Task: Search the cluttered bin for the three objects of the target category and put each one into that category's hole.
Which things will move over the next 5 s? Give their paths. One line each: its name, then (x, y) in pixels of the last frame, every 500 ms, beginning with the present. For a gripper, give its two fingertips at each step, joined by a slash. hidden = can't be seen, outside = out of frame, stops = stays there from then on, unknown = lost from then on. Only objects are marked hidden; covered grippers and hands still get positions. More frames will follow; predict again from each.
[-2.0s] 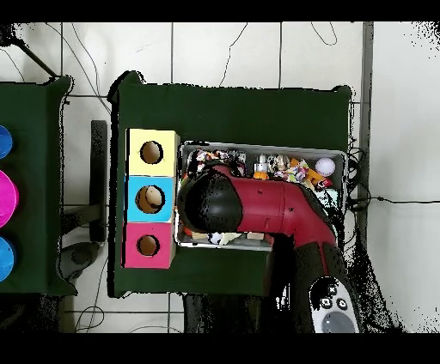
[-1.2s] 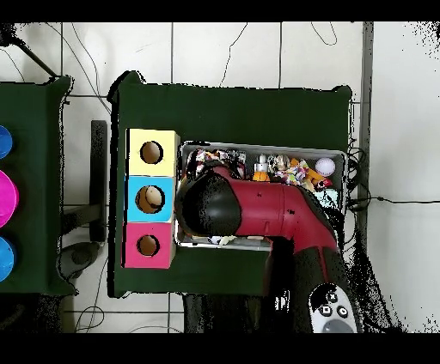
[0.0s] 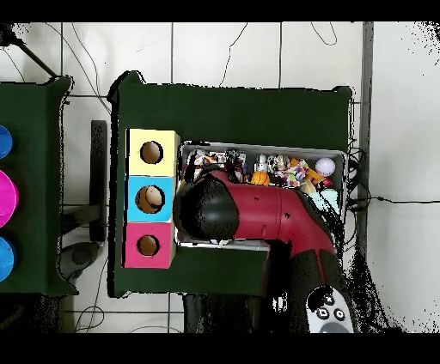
multicolored polka-dot cloth: (208, 165) (208, 165) (208, 166) (209, 166) (211, 167) (219, 167) (229, 167) (240, 168) (250, 171) (245, 172) (231, 172)
gripper: (219, 166)/(219, 166) (219, 166)/(219, 166) (219, 167)/(219, 167) (219, 169)/(219, 169) (221, 169)/(221, 169) (232, 168)/(232, 168) (241, 168)/(241, 168) (254, 170)/(254, 170) (264, 174)/(264, 174) (258, 174)/(258, 174) (241, 173)/(241, 173)

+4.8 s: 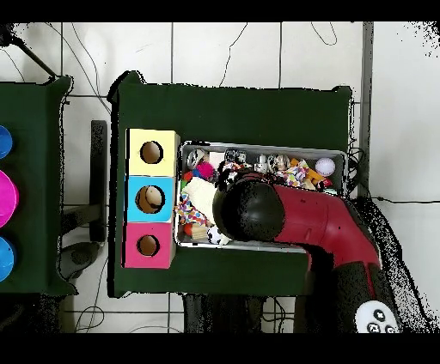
multicolored polka-dot cloth: (236, 172) (224, 172) (212, 172) (198, 173) (190, 174) (193, 174) (195, 173) (194, 172) (190, 170) (184, 171) (182, 172)
gripper: (248, 174)/(248, 174) (233, 173)/(233, 173) (223, 173)/(223, 173) (207, 174)/(207, 174) (197, 174)/(197, 174) (199, 175)/(199, 175) (203, 174)/(203, 174) (203, 174)/(203, 174) (199, 171)/(199, 171) (192, 171)/(192, 171) (189, 173)/(189, 173)

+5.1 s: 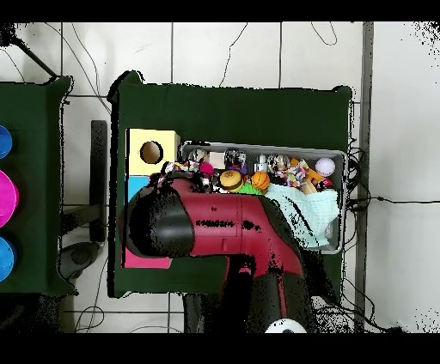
multicolored polka-dot cloth: (181, 172) (181, 175) (173, 179) (162, 173) hidden hidden hidden hidden hidden hidden hidden
gripper: (190, 173)/(190, 173) (187, 178)/(187, 178) (175, 177)/(175, 177) (171, 170)/(171, 170) (172, 159)/(172, 159) (168, 154)/(168, 154) (165, 157)/(165, 157) (167, 160)/(167, 160) (167, 154)/(167, 154) (164, 148)/(164, 148) (160, 148)/(160, 148)

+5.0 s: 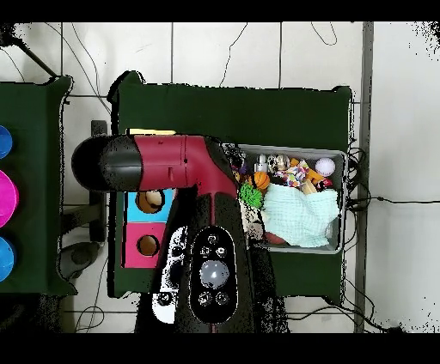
gripper: (160, 148)/(160, 148) (158, 151)/(158, 151) (161, 153)/(161, 153) (164, 153)/(164, 153) (163, 151)/(163, 151) (159, 152)/(159, 152) (156, 152)/(156, 152) (147, 151)/(162, 150) (145, 150)/(161, 150) (153, 148)/(153, 148) (154, 148)/(154, 148)

